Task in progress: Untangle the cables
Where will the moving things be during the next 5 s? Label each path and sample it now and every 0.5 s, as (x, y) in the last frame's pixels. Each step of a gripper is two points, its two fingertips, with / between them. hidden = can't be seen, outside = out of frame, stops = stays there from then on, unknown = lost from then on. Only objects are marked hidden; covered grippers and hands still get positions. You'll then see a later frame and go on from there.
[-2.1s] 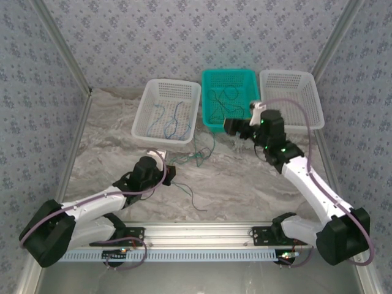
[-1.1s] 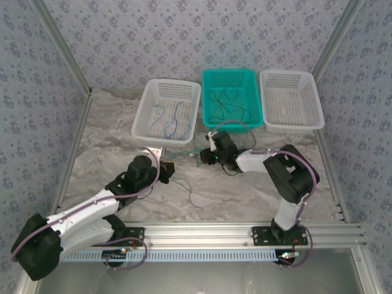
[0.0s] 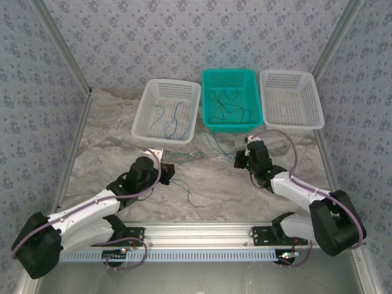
thin black cable: (194, 169) (205, 167) (221, 161) (244, 151) (272, 127) (266, 103) (236, 84) (222, 98) (225, 108) stops
green cable: (181, 168) (180, 173) (180, 174) (179, 175) (180, 174) (180, 174) (179, 173) (178, 173) (179, 171) (185, 147) (189, 133)
green cable: (219, 147) (236, 151) (253, 163) (257, 165) stops
robot's left gripper: (173, 165)/(174, 165) (175, 166)/(176, 166) (174, 166)/(175, 166) (175, 167)/(175, 167) (175, 168)/(176, 169) (177, 167)/(178, 167) (176, 166)/(176, 166) (172, 165)/(173, 165) (173, 165)/(173, 165) (180, 137)/(180, 137) (188, 125)/(188, 125)
robot's right gripper: (239, 153)/(239, 153) (260, 152)/(260, 152) (284, 159)/(285, 159) (318, 133)/(318, 134) (321, 107)/(321, 107) (312, 30)/(312, 31) (272, 1)/(272, 1) (238, 81)/(238, 81) (236, 75)/(254, 81) (228, 114)/(244, 118) (201, 129)/(212, 131)

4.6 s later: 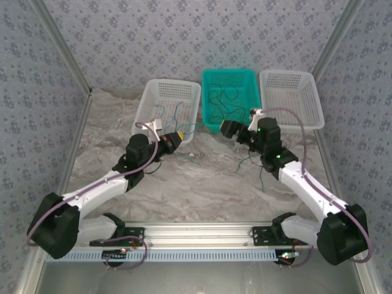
green cable: (186, 141) (190, 131) (189, 129) (186, 130) (183, 131) (223, 110) (255, 96) (277, 90) (289, 88) (285, 96) (282, 103)
robot's left gripper: (182, 134)/(182, 134) (188, 124)/(188, 124) (189, 121)/(189, 121) (186, 124)/(186, 123) (167, 129)/(167, 129) (177, 134)/(179, 135) (169, 141)/(174, 143) (168, 145)/(176, 148) (166, 145)/(178, 150) (167, 145)/(179, 149) (173, 144)/(185, 149)
robot's right gripper: (223, 123)/(238, 128) (200, 126)/(209, 128) (196, 117)/(200, 117) (204, 117)/(204, 117) (232, 116)/(233, 116) (259, 109)/(259, 109) (294, 92)/(294, 92) (305, 110)/(305, 110) (306, 108)/(306, 108) (306, 102)/(307, 114) (293, 110)/(298, 123)

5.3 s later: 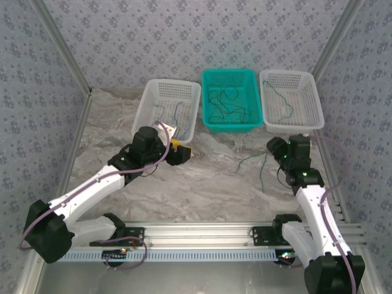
green cable: (257, 165) (257, 165) (265, 159) (246, 151) (227, 142) (226, 136) (250, 133) (273, 127) (284, 104) (293, 87) (290, 94)
robot's left gripper: (180, 144)/(191, 149) (186, 145)/(196, 151) (186, 144)/(196, 150) (187, 134)/(199, 139) (201, 149)/(202, 149) (177, 138)/(177, 138) (173, 144)/(174, 144) (161, 133)/(172, 138) (154, 135)/(172, 146) (152, 138)/(170, 149) (150, 135)/(171, 142)
robot's right gripper: (273, 142)/(282, 153) (257, 178)/(266, 184) (259, 179)/(259, 179) (231, 167)/(232, 167) (219, 164)/(219, 164) (249, 154)/(249, 154) (248, 148)/(248, 148) (281, 132)/(281, 132) (304, 119)/(304, 120) (301, 107)/(308, 115) (295, 103)/(307, 114)

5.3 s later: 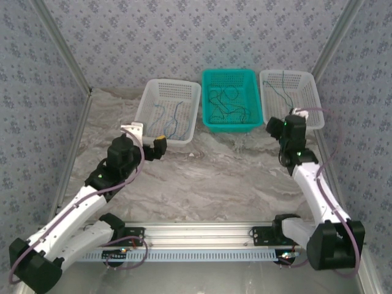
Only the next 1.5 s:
robot's left gripper: (139, 133)/(162, 136) (120, 146)/(143, 146) (115, 149)/(137, 149) (111, 143)/(132, 141)
robot's right gripper: (275, 120)/(291, 127) (266, 141)/(285, 143) stops

